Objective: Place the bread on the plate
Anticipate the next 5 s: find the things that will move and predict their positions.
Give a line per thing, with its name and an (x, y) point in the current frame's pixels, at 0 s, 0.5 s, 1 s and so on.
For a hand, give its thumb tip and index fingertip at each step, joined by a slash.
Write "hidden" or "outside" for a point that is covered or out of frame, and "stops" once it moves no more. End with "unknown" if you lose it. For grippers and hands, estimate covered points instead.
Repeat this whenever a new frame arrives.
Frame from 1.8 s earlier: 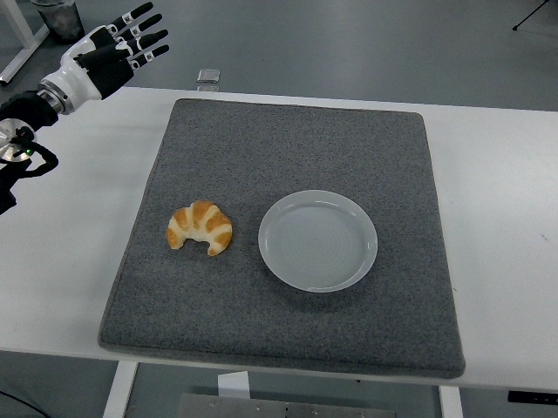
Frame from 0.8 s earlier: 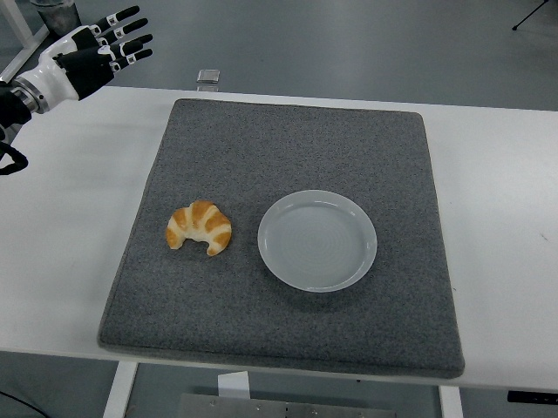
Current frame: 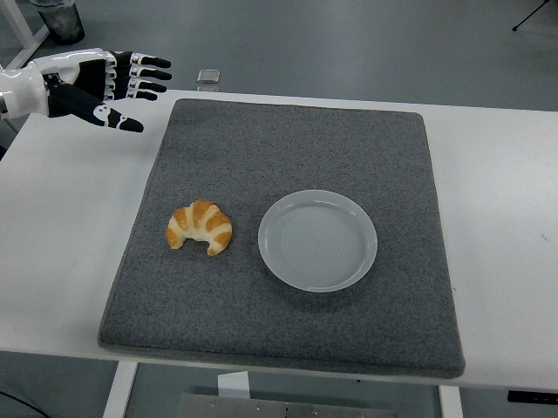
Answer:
croissant bread: (200, 226) (200, 226) (200, 226) (200, 226) (200, 226) (200, 226) (200, 226) (200, 226) (199, 229) (195, 208) (196, 157)
black and white robot hand: (142, 128)/(170, 64) (128, 161)/(168, 92) (143, 194)/(179, 122) (166, 222)/(206, 157) (182, 238)/(227, 181) (196, 243)/(241, 187) (203, 246)/(247, 192) (203, 247)/(246, 195) (204, 246)/(237, 213) (202, 222)/(229, 202) (201, 172)/(229, 151)

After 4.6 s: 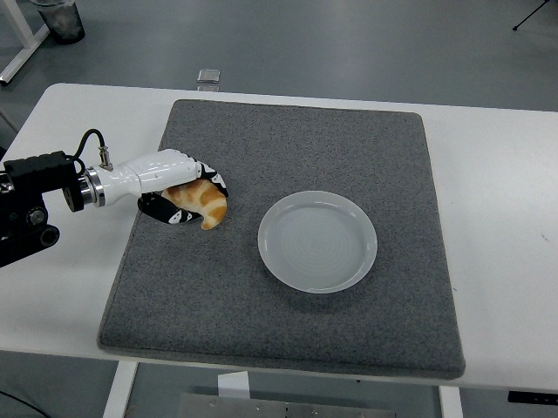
croissant bread: (194, 201) (196, 147) (211, 97) (304, 116) (311, 184) (307, 224) (305, 236) (306, 237) (309, 233) (310, 229) (310, 228)
black and white robot hand: (201, 215)/(228, 195) (201, 162)/(230, 140) (216, 113)/(248, 92) (307, 134)/(347, 116) (311, 198)/(347, 186) (305, 235)/(338, 225) (303, 247)/(335, 236) (305, 248)/(336, 236) (309, 246)/(348, 224) (307, 242)/(358, 189) (300, 194)/(328, 122)

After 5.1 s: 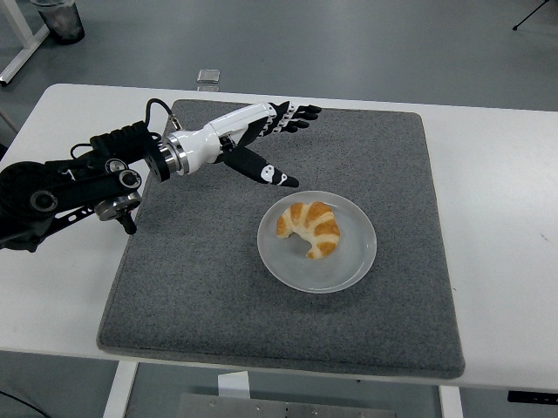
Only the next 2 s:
black and white robot hand: (298, 184)/(321, 109) (244, 120)/(251, 65) (202, 76)/(195, 41) (181, 65)/(179, 43) (167, 64)/(172, 46)

